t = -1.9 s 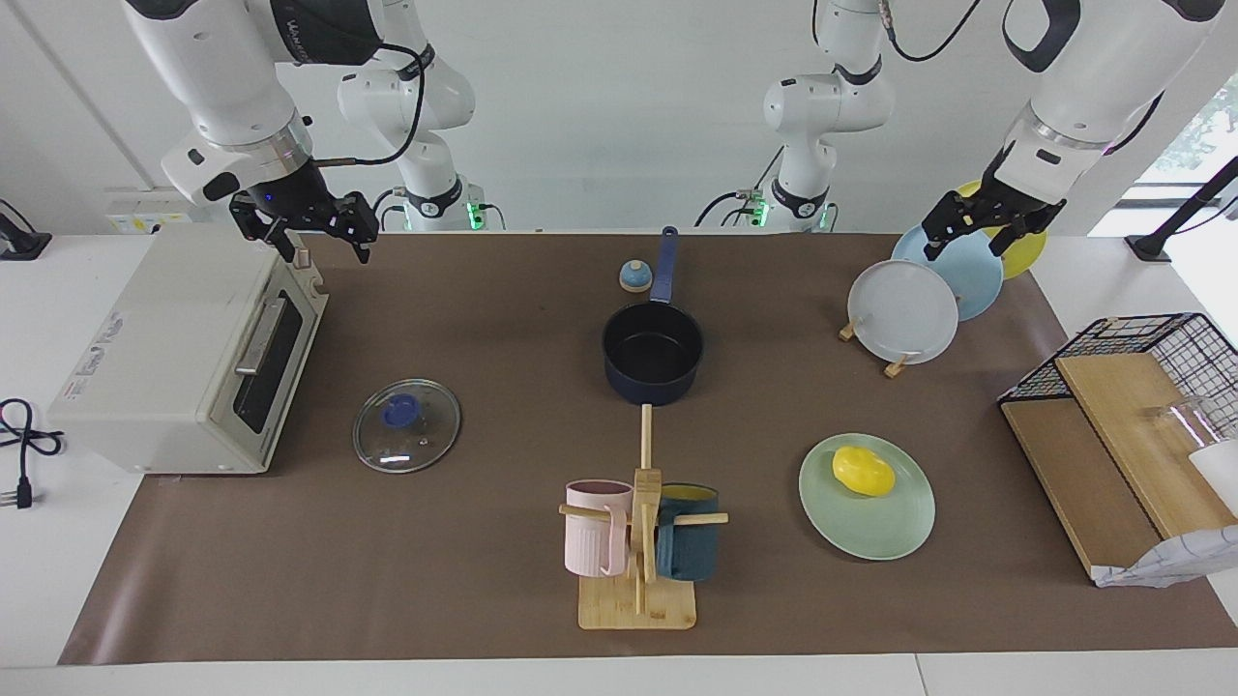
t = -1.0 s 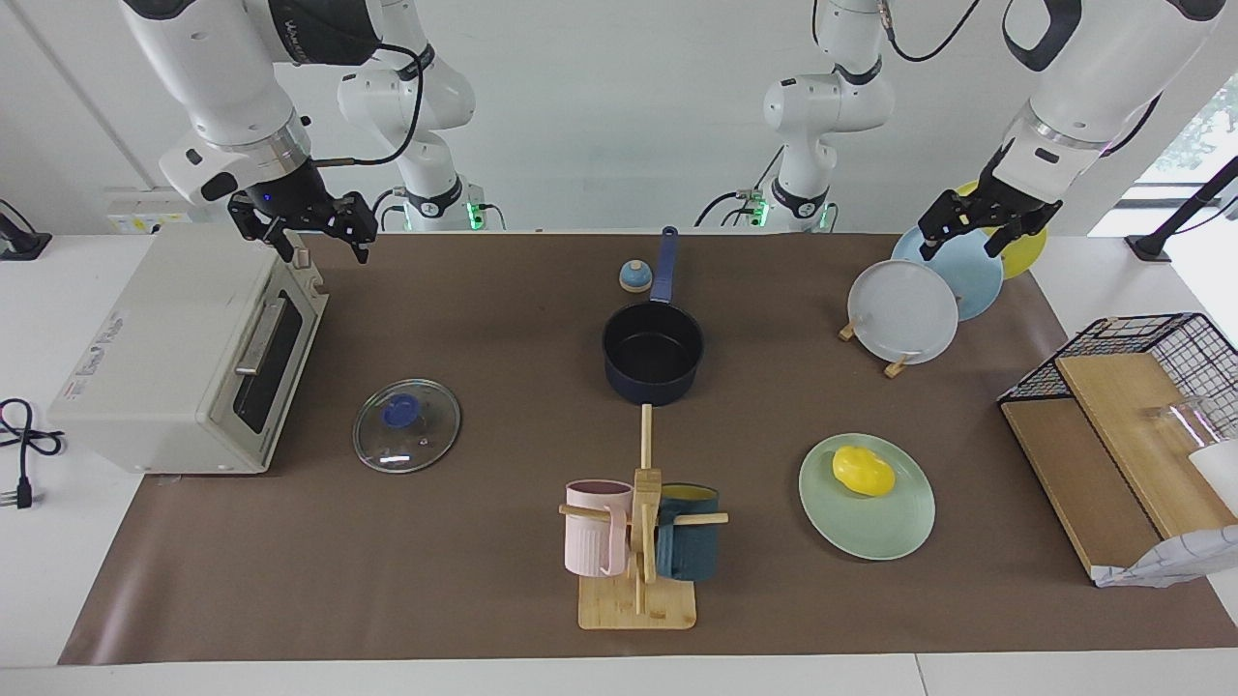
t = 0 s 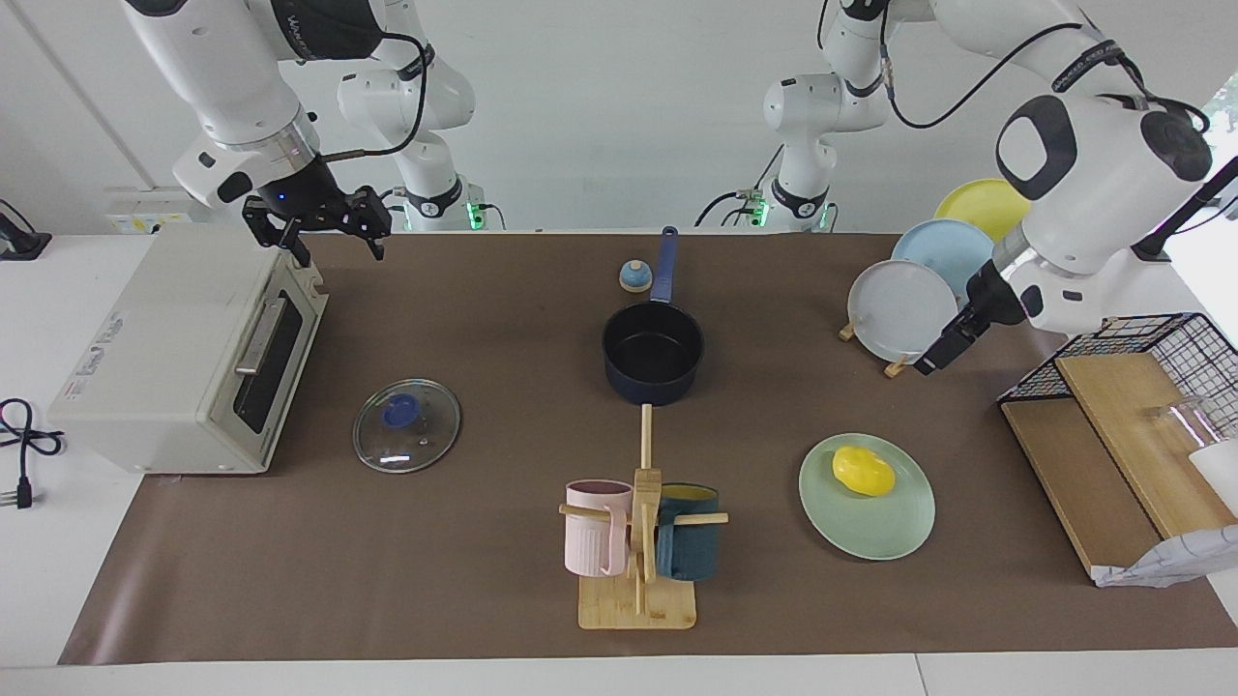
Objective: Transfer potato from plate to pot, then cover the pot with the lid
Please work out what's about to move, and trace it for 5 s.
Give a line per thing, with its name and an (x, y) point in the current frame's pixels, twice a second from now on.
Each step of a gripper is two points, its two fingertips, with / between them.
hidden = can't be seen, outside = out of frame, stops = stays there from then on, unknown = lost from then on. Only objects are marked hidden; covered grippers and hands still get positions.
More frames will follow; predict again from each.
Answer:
yellow potato: (863, 470) (863, 470) (863, 470) (863, 470) (863, 470) (863, 470) (880, 424) (754, 354) (674, 323) (663, 331) (664, 336)
robot's left gripper: (926, 370)/(954, 337) (917, 449)/(932, 404) (886, 490)/(900, 443) (872, 502)/(886, 457) (866, 501)/(881, 459) (868, 496)/(879, 466) (892, 457)/(903, 426) (761, 362)/(781, 335) (654, 337)/(676, 316) (658, 351)/(679, 332) (659, 355)/(680, 336)
robot's right gripper: (309, 262)/(377, 256) (318, 304)/(385, 289) (347, 369)/(411, 351) (369, 397)/(427, 374) (375, 413)/(429, 385) (375, 419)/(429, 392) (379, 431)/(431, 405) (376, 434)/(428, 408) (382, 433)/(426, 413) (388, 431)/(422, 415) (407, 411)/(414, 408)

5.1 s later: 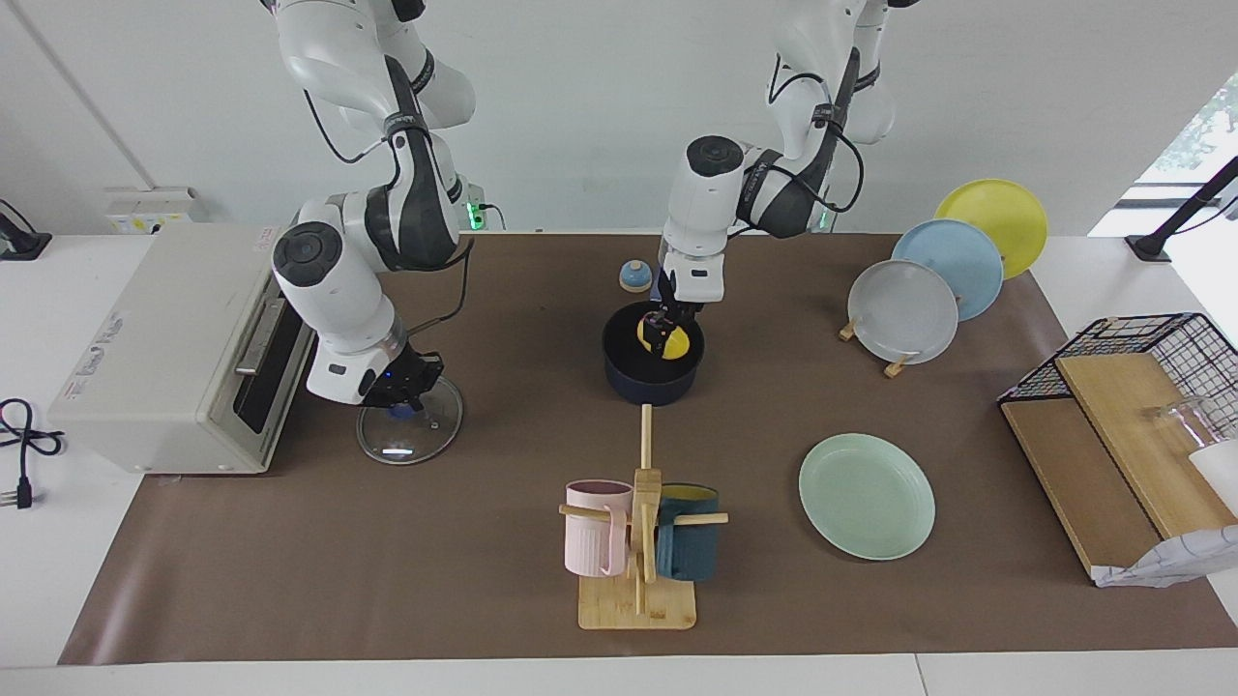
glass lid with blue knob: (410, 418) (410, 418) (410, 418) (410, 418) (407, 418) (402, 419) (411, 408) (494, 355) (601, 320) (654, 319) (656, 328)
robot's left gripper: (658, 354)/(679, 336) (651, 353)/(675, 338) (650, 355)/(675, 338) (654, 356)/(690, 332) (718, 328)/(756, 301) (834, 309)/(878, 285) (936, 301)/(989, 285) (947, 265)/(1005, 255) (945, 247)/(1006, 239) (945, 270)/(1007, 265) (942, 268)/(1004, 264)
robot's right gripper: (417, 407)/(418, 406) (427, 404)/(427, 404) (402, 410)/(426, 400) (385, 418)/(438, 396) (370, 419)/(423, 398) (381, 417)/(417, 402) (379, 409)/(416, 393) (473, 342)/(514, 330) (591, 306)/(631, 301) (642, 305)/(680, 301) (642, 316)/(678, 313)

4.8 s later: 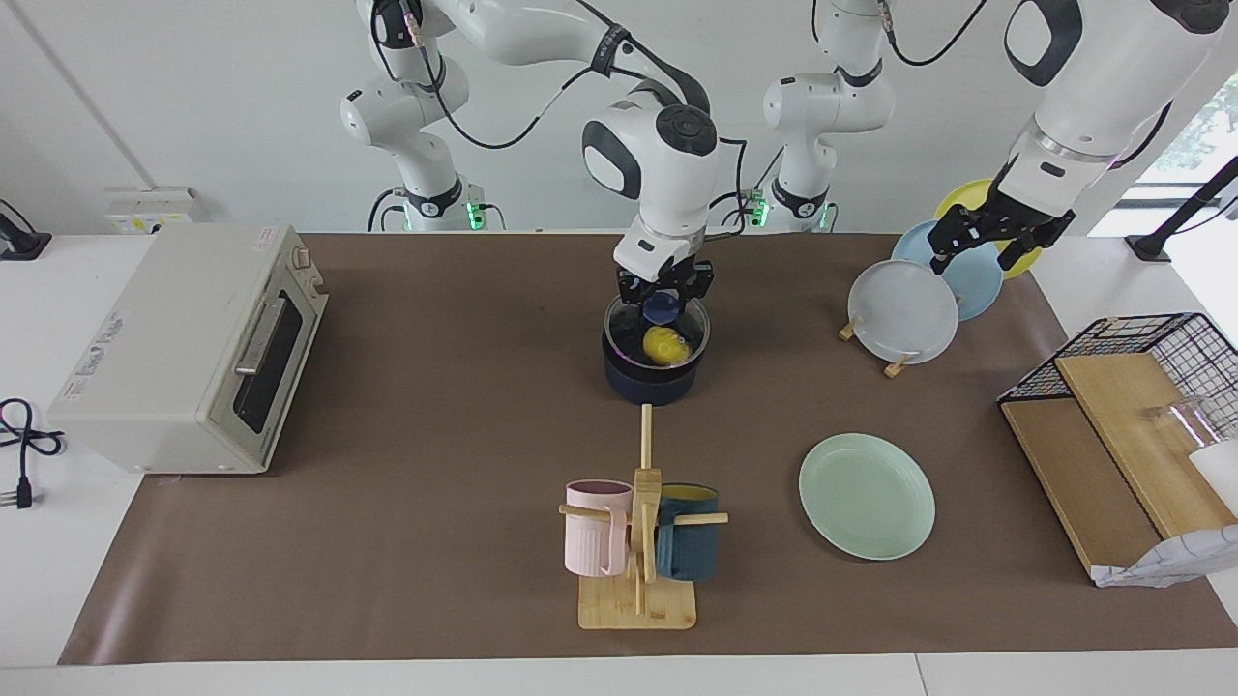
robot's right gripper: (641, 315)/(678, 312) (640, 320)/(676, 317) (639, 323)/(675, 321) (640, 326)/(677, 324) (637, 330)/(673, 326) (636, 330)/(674, 326) (599, 331)/(657, 328) (474, 289)/(539, 288) (364, 284)/(433, 279) (307, 272)/(378, 274) (280, 274)/(350, 276)

